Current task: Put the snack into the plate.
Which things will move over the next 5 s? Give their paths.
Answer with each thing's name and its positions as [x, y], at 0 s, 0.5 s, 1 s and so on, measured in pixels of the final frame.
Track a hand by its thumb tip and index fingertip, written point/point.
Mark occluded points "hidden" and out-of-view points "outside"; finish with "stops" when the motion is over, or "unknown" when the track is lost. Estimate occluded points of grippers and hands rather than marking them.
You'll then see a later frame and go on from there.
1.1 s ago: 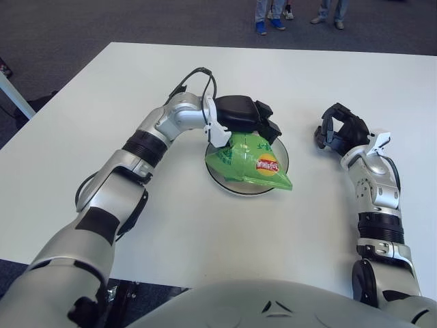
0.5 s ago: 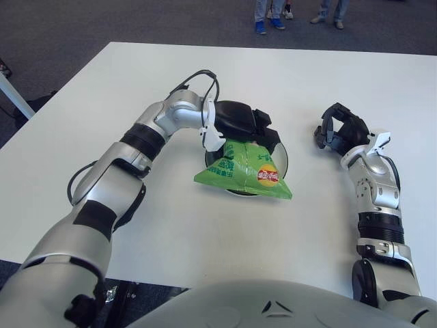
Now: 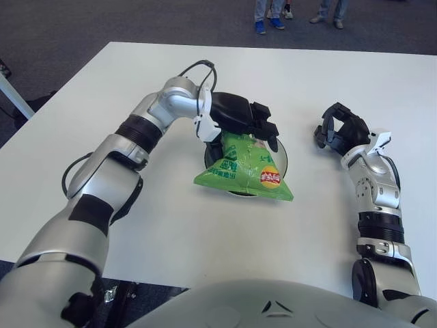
left robot hand: [217, 161]/[276, 150] [215, 158]/[288, 138] [213, 152]/[294, 122] [209, 135]/[275, 91] [213, 109]/[248, 57] [210, 87]/[226, 34] [194, 64]/[201, 30] [178, 60]/[182, 44] [165, 71]/[170, 64] [156, 82]/[161, 78] [156, 90]/[161, 86]

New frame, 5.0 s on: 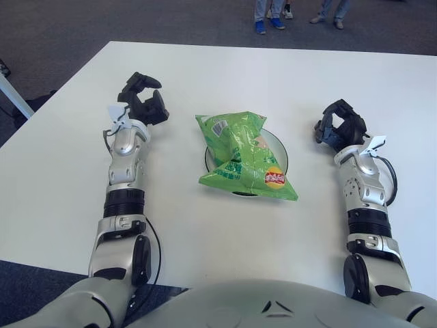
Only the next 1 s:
left robot hand: [156, 90]/[161, 86] [159, 103]/[164, 100] [163, 109]/[168, 106]

